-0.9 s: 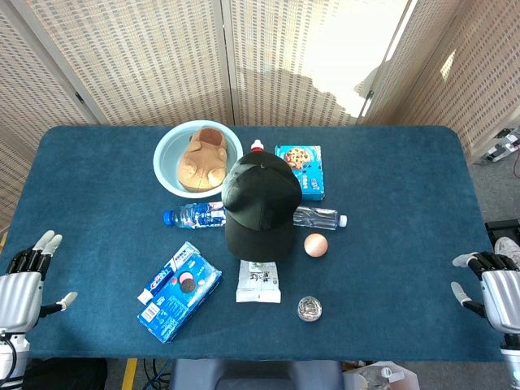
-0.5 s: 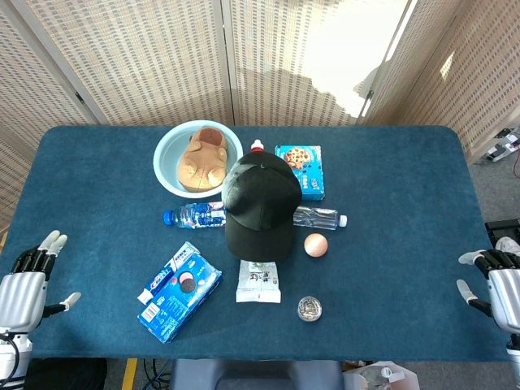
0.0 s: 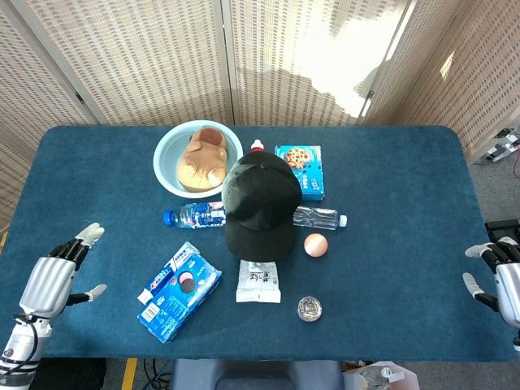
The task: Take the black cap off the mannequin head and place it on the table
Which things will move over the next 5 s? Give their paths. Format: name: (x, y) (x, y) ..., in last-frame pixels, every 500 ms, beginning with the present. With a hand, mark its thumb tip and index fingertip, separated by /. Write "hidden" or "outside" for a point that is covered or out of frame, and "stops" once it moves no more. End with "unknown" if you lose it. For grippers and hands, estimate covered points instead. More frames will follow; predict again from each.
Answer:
black baseball cap: (261, 205) (261, 205) (261, 205) (261, 205) (261, 205) (261, 205) (263, 203) (262, 198) (261, 190) (258, 166) (230, 139)
left robot hand: (105, 287)/(103, 230) (157, 279)/(174, 238) (193, 271)/(211, 241) (222, 263)/(241, 240) (236, 257)/(253, 234) (243, 257)/(260, 235) (249, 256)/(266, 237) (249, 247)/(264, 230) (250, 230)/(261, 215) (246, 193)/(254, 179) (213, 159)/(218, 144)
right robot hand: (465, 275)/(466, 253) (459, 276)/(460, 255) (461, 278)/(461, 257) (463, 280)/(464, 259) (469, 282)/(470, 261) (474, 284)/(475, 263) (476, 285)/(478, 264) (477, 285)/(480, 264) (479, 286)/(481, 266) stops

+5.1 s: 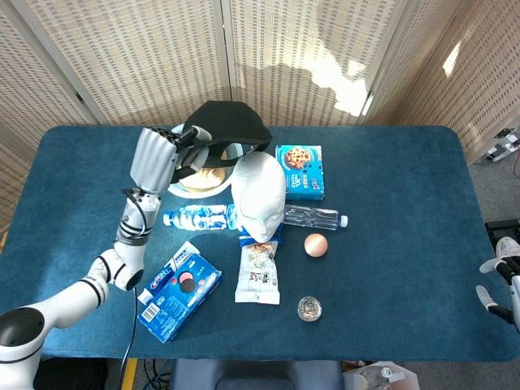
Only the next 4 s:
black baseball cap: (223, 133) (147, 143) (113, 176) (132, 207) (144, 213) (141, 216) (137, 220) stops
left robot hand: (206, 153)/(210, 137) (131, 160)/(134, 145) (97, 194)/(100, 182) (119, 221)/(124, 210) (141, 236)/(146, 225) (143, 251)/(153, 237) (134, 265)/(151, 238) (114, 281)/(129, 234) (85, 286)/(83, 235)
right robot hand: (478, 287)/(480, 270) (466, 284)/(469, 266) (458, 281)/(459, 264) (459, 283)/(460, 266) (460, 285)/(461, 268) (463, 286)/(465, 269) (462, 285)/(464, 269) (460, 286)/(461, 269) (448, 288)/(447, 271)

